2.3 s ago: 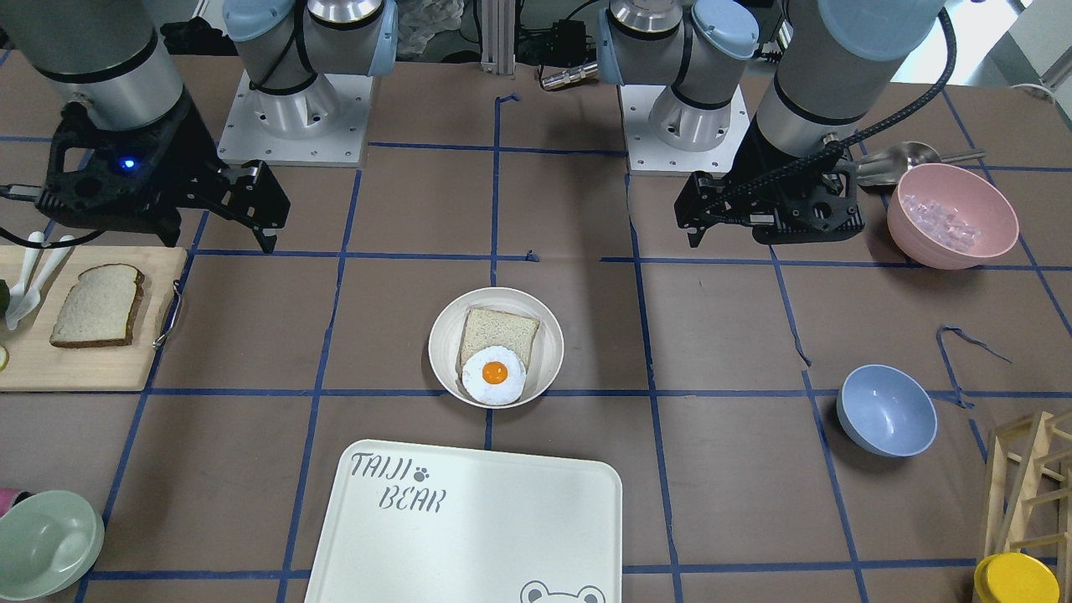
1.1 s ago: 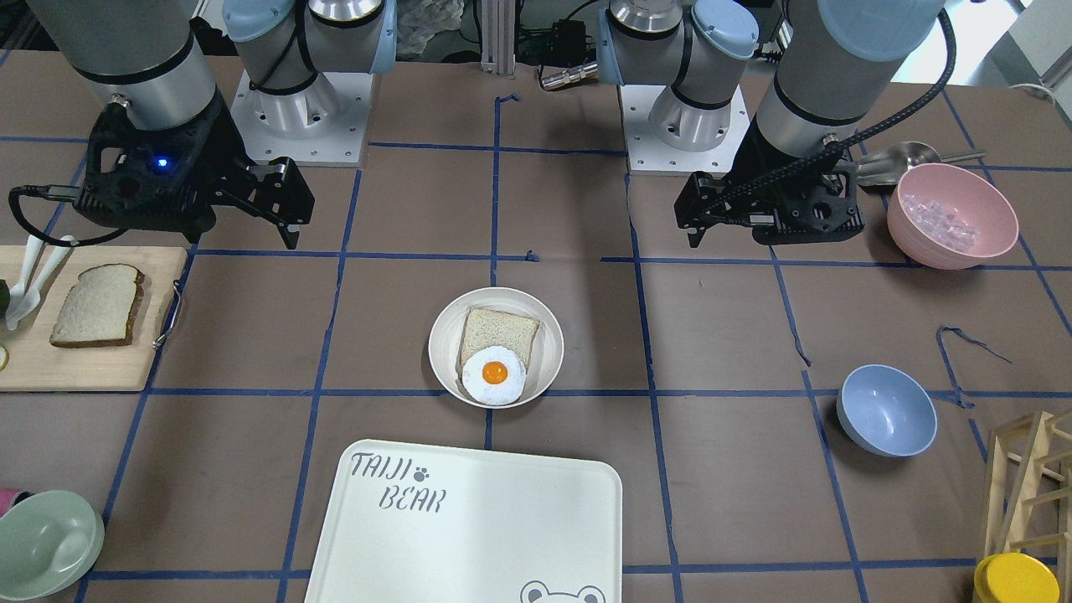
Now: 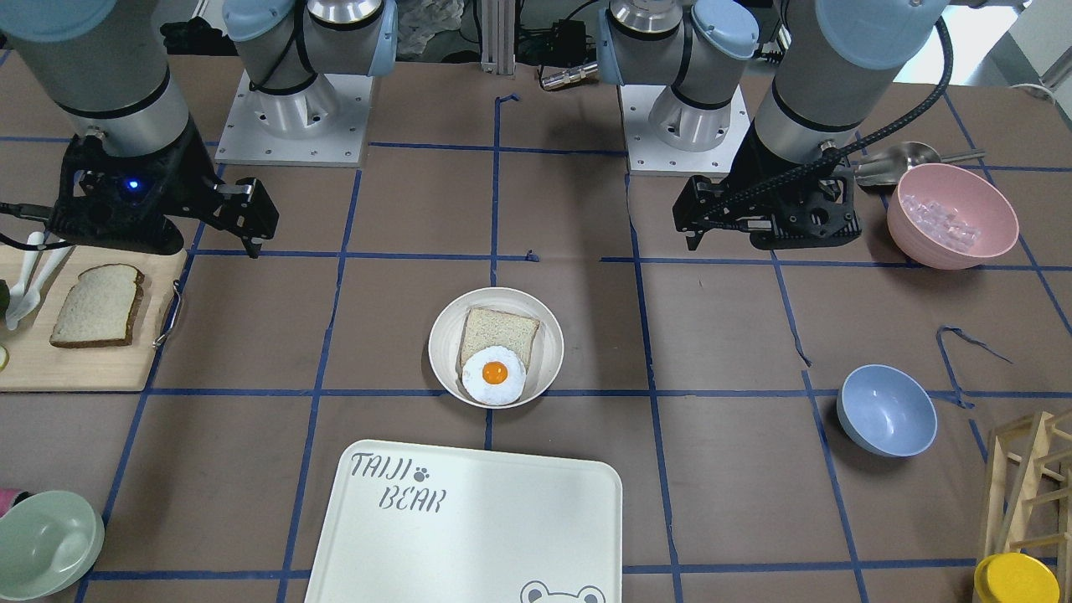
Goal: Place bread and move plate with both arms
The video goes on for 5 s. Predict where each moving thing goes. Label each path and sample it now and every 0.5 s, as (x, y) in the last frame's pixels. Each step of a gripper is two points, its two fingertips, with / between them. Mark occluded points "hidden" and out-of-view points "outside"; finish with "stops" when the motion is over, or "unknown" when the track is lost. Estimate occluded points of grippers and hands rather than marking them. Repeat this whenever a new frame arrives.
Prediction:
robot's right gripper: (245, 252)/(159, 241) (167, 281)/(87, 266) (153, 319)/(84, 311) (144, 320)/(91, 317) (134, 315)/(101, 313) (128, 311)/(113, 310) (120, 308)/(112, 308) (109, 304)/(109, 304) (119, 303)/(115, 303) stops

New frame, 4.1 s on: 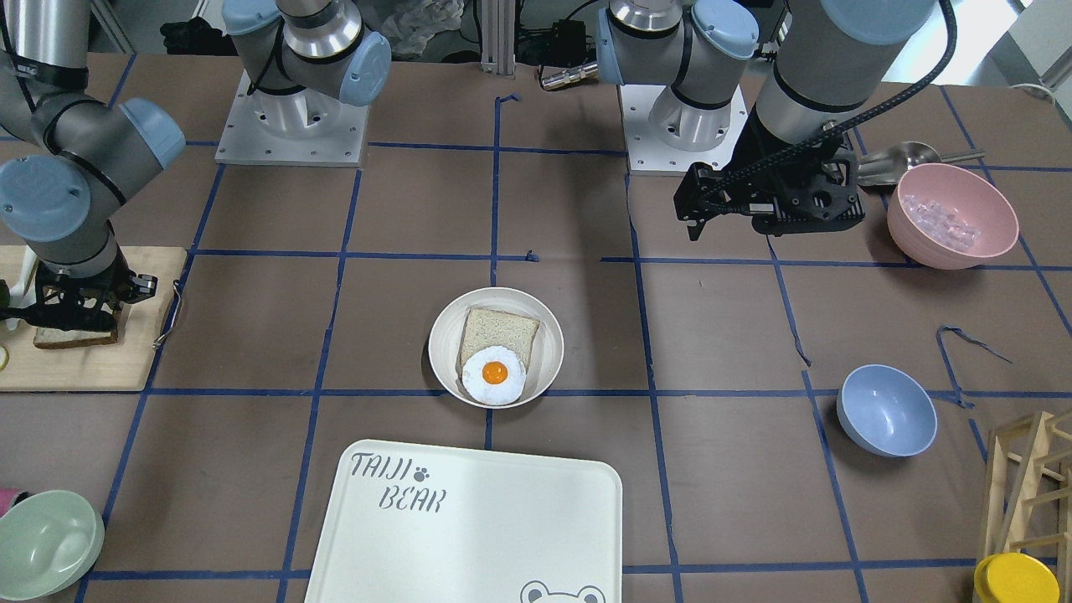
plain bread slice with dark crust: (80, 308) (78, 308) (76, 308) (75, 308) (74, 308) (74, 308) (68, 310) (92, 313) (159, 317) (226, 320) (298, 325)
robot's right gripper: (119, 304)/(113, 303) (122, 301)/(116, 301) (117, 296)/(110, 296) (114, 294)/(107, 294) (112, 293)/(108, 292) (113, 292)/(113, 292) (97, 289)/(96, 289) (75, 292)/(74, 292) (68, 289)/(68, 289) (181, 278)/(181, 278) (344, 284)/(343, 284)

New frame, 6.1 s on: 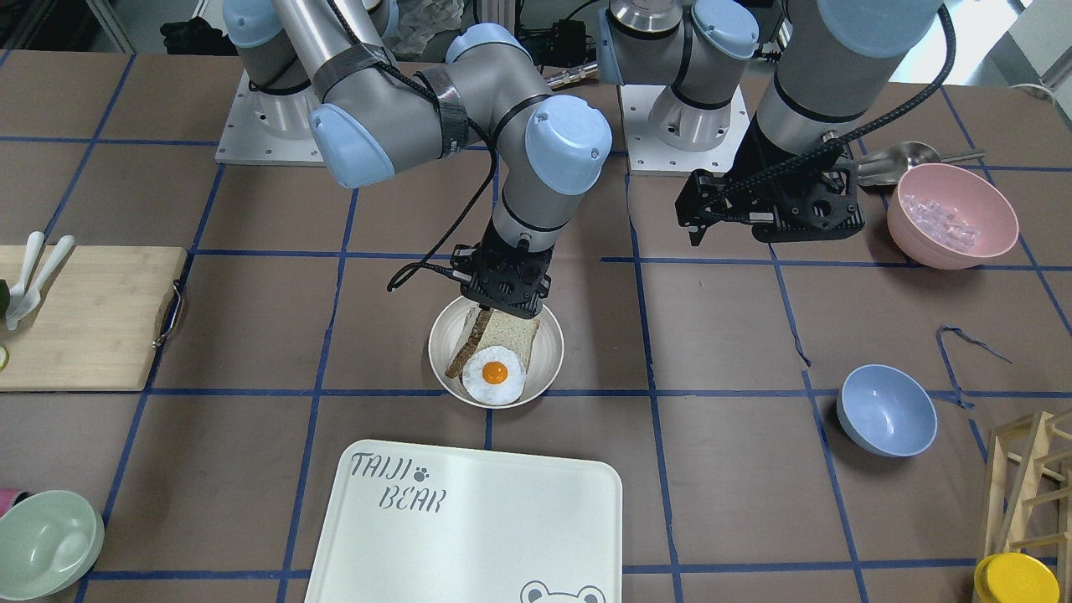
plain bread slice with dark crust: (471, 340) (489, 346) (507, 352) stops
robot's left gripper: (771, 237)/(697, 240) (771, 239)/(696, 243) (771, 247)/(697, 251) (776, 253)/(701, 258) (757, 271)/(685, 274) (685, 338)/(626, 336) (619, 355)/(588, 351) (586, 362)/(556, 357) (579, 369)/(551, 363) (575, 371)/(550, 366) (555, 366)/(547, 364)
robot's right gripper: (483, 301)/(483, 301) (488, 305)/(488, 305) (530, 323)/(491, 313) (450, 331)/(376, 321) (318, 297)/(232, 291) (304, 254)/(214, 246) stops

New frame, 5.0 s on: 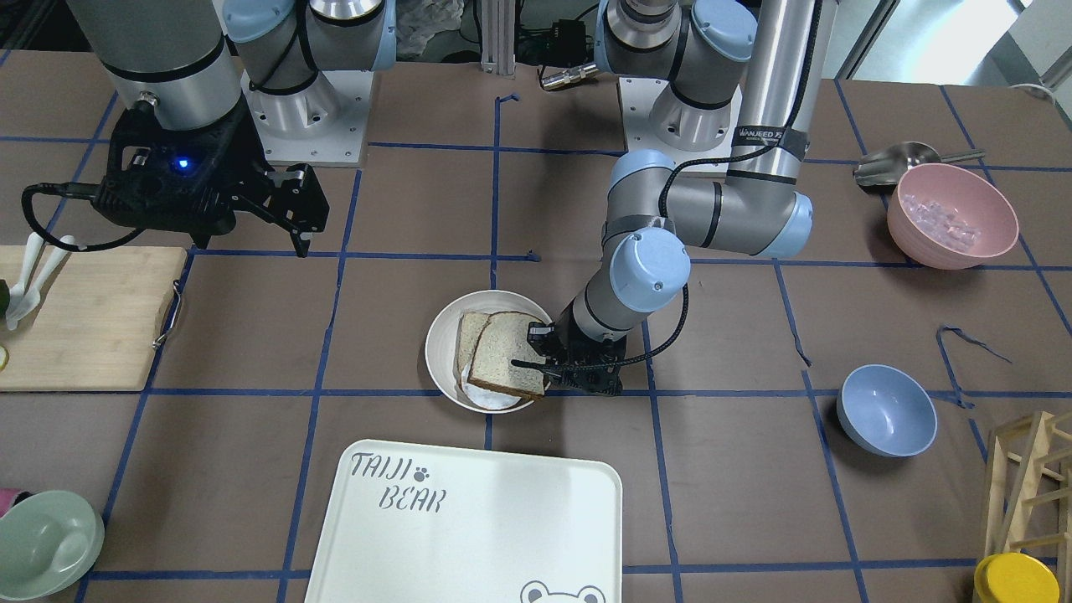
plain bread slice with dark crust: (507, 355) (505, 363) (502, 371) (498, 429) (495, 507) (493, 535) (491, 543) (489, 552) stops
round white plate: (492, 352) (490, 361) (487, 369) (483, 426) (479, 502) (474, 530) (470, 537) (466, 545) stops
pale bread slice: (492, 347) (490, 355) (488, 363) (484, 420) (479, 496) (474, 524) (469, 534) (465, 543) stops
fried egg: (492, 380) (490, 392) (488, 404) (485, 464) (482, 545) hidden hidden hidden hidden hidden hidden
robot's left gripper: (555, 366)/(547, 364) (547, 368)/(543, 367) (557, 382)/(554, 381) (559, 454)/(556, 454) (553, 532)/(550, 531) (550, 555)/(545, 554) (599, 534)/(540, 530) (705, 457)/(631, 459) (764, 347)/(686, 352) (770, 266)/(694, 271) (758, 230)/(685, 234)

